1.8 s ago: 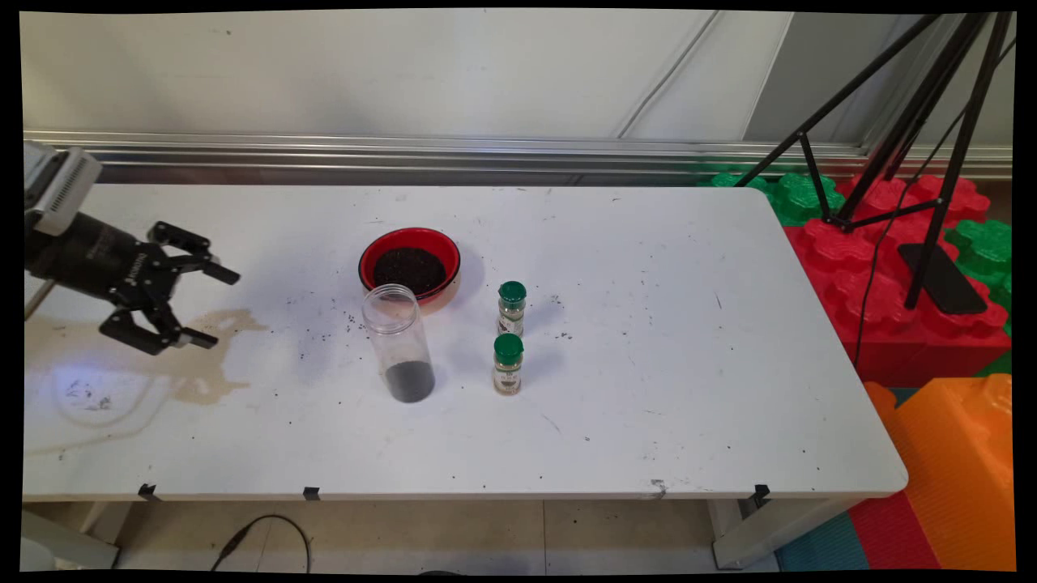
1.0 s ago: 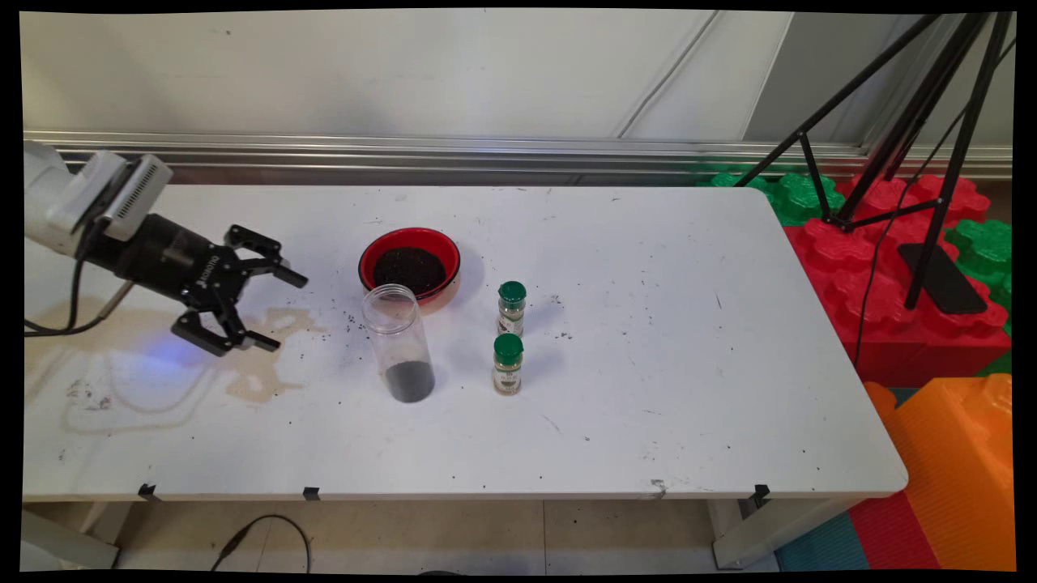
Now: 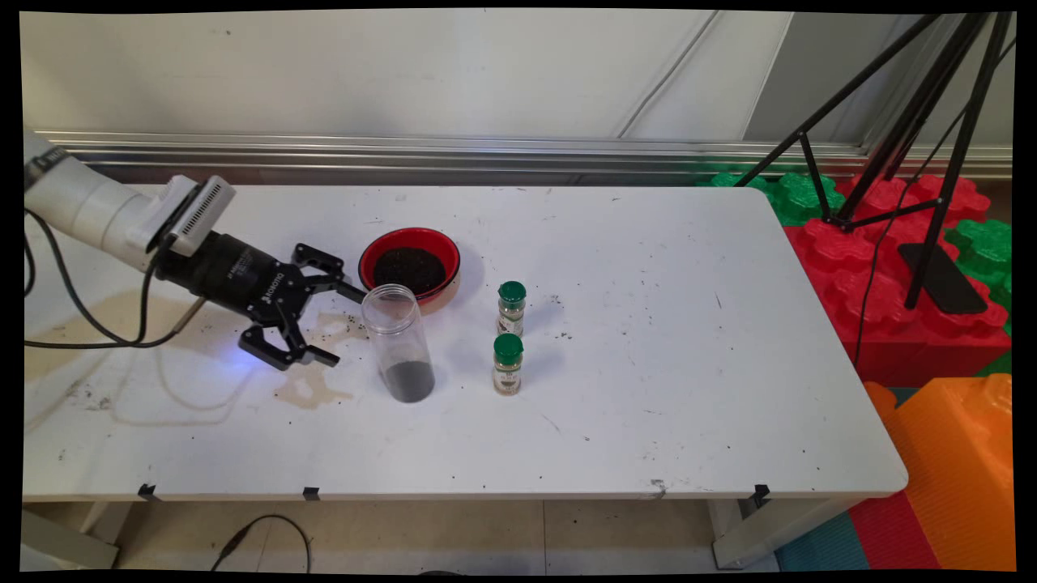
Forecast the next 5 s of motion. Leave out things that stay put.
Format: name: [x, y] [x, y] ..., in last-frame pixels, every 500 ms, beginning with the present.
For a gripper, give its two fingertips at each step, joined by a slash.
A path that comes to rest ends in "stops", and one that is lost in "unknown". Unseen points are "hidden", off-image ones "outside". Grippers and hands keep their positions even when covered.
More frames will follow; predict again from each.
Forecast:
clear plastic jar: [400, 343] [400, 343] [400, 343] [400, 343] [402, 343] [407, 341] [408, 330] [410, 306] [407, 270] [396, 234] [383, 205]
black robot gripper: [366, 300]/[337, 361] [387, 300]/[361, 361] [407, 304]/[382, 366] [419, 308]/[396, 369] [428, 314]/[409, 368] [433, 317]/[420, 362] [434, 306]/[423, 351] [434, 279]/[425, 324] [430, 243]/[424, 285] [420, 209]/[415, 250] [404, 181]/[402, 223]

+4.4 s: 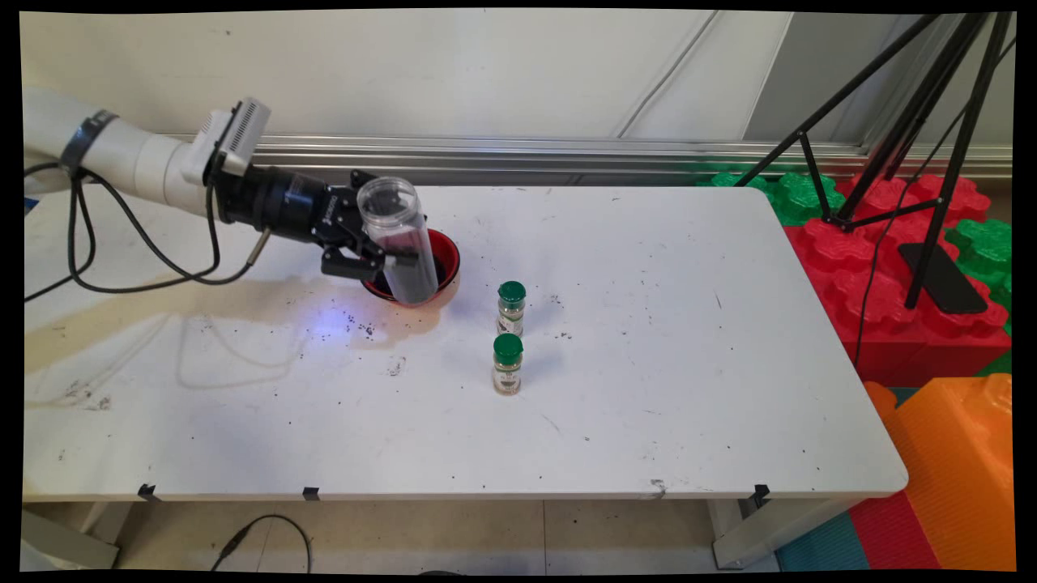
clear plastic jar: [399, 240] [385, 209] [375, 190] [370, 176] [369, 165] [369, 154] [376, 146] [383, 144] [388, 145] [393, 149] [396, 158]
black robot gripper: [423, 215]/[418, 256] [406, 185]/[404, 227] [398, 168]/[396, 210] [394, 155]/[391, 197] [392, 145]/[389, 185] [392, 135]/[389, 174] [399, 130]/[396, 168] [407, 129]/[403, 166] [411, 132]/[408, 168] [416, 136]/[411, 173] [420, 144]/[414, 181]

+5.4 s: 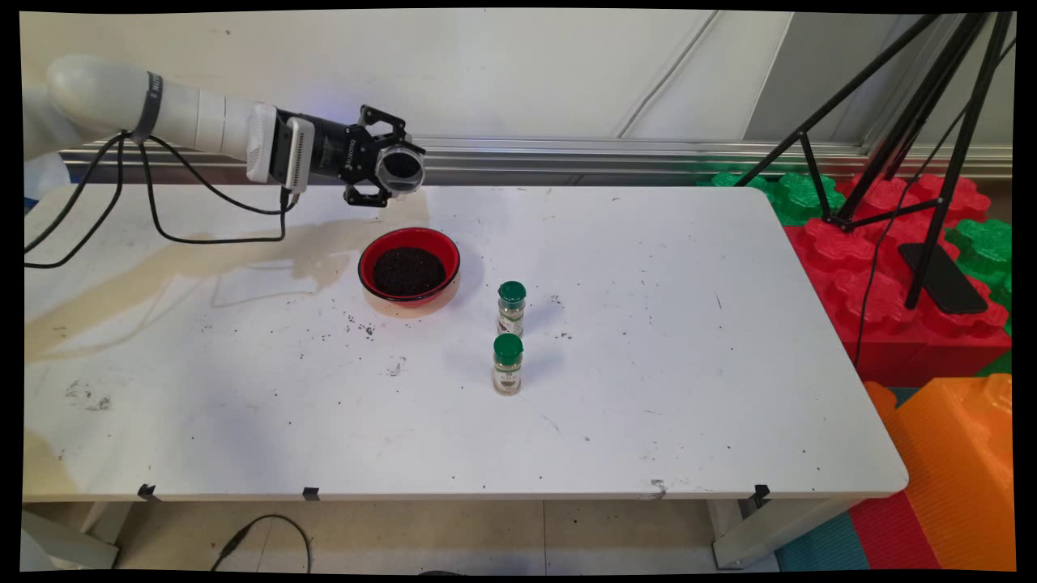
clear plastic jar: [400, 165] [400, 170] [400, 172] [402, 170] [403, 163] [404, 158] [405, 154] [409, 152] stops
black robot gripper: [425, 152]/[416, 188] [425, 157]/[416, 189] [425, 162]/[415, 189] [426, 163]/[415, 183] [426, 161]/[416, 176] [426, 159]/[417, 170] [430, 159]/[418, 165] [431, 160]/[421, 162] stops

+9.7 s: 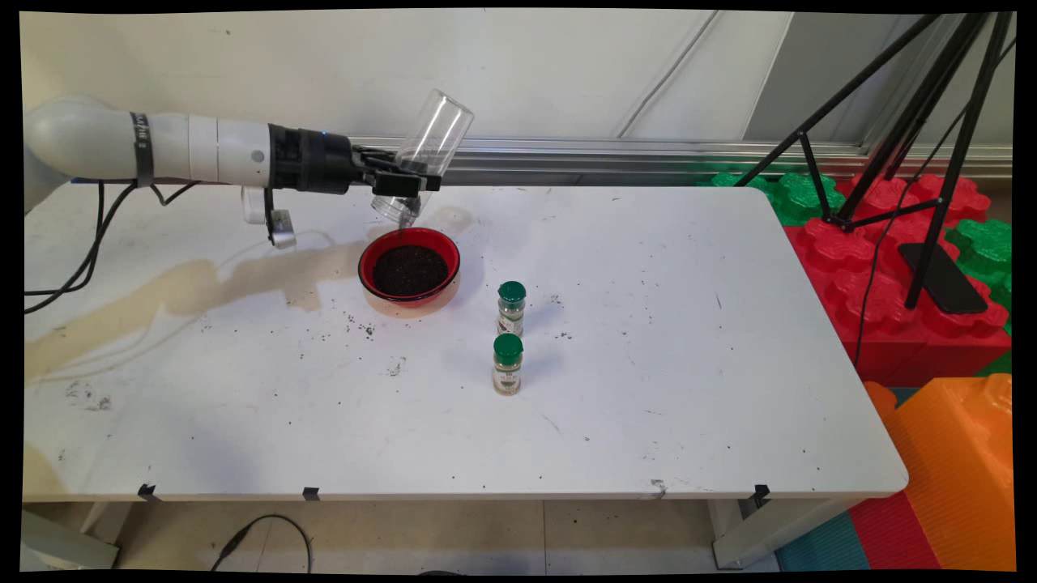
clear plastic jar: [425, 159] [424, 162] [423, 164] [422, 164] [420, 162] [416, 156] [412, 150] [407, 143] [400, 138] [392, 135] [382, 137]
black robot gripper: [439, 185]/[436, 159] [438, 188]/[435, 162] [438, 191]/[434, 164] [438, 191]/[433, 164] [437, 189]/[432, 162] [434, 180]/[427, 158] [431, 171]/[423, 153] [428, 159]/[418, 152] [423, 147]/[412, 156] [419, 134]/[407, 162] [415, 125]/[401, 169]

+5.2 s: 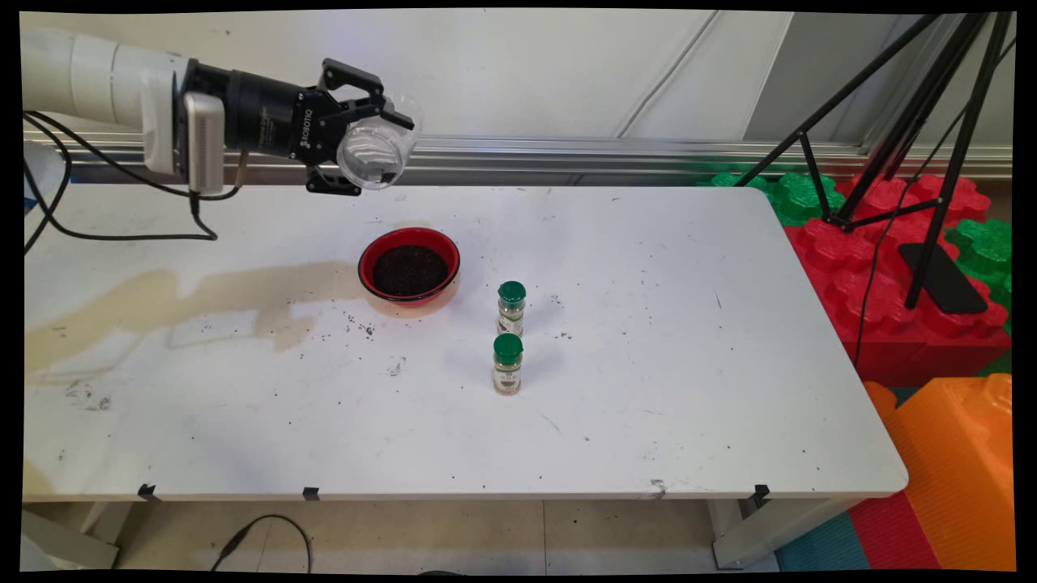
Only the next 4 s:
clear plastic jar: [378, 139] [374, 143] [369, 147] [372, 172] [382, 207] [393, 250] [400, 300] [403, 328] [405, 345]
black robot gripper: [413, 123]/[399, 172] [409, 125]/[396, 178] [405, 128]/[394, 185] [407, 150]/[394, 203] [412, 181]/[403, 232] [423, 228]/[412, 275] [428, 277]/[416, 322] [430, 304]/[418, 350] [431, 321]/[420, 366]

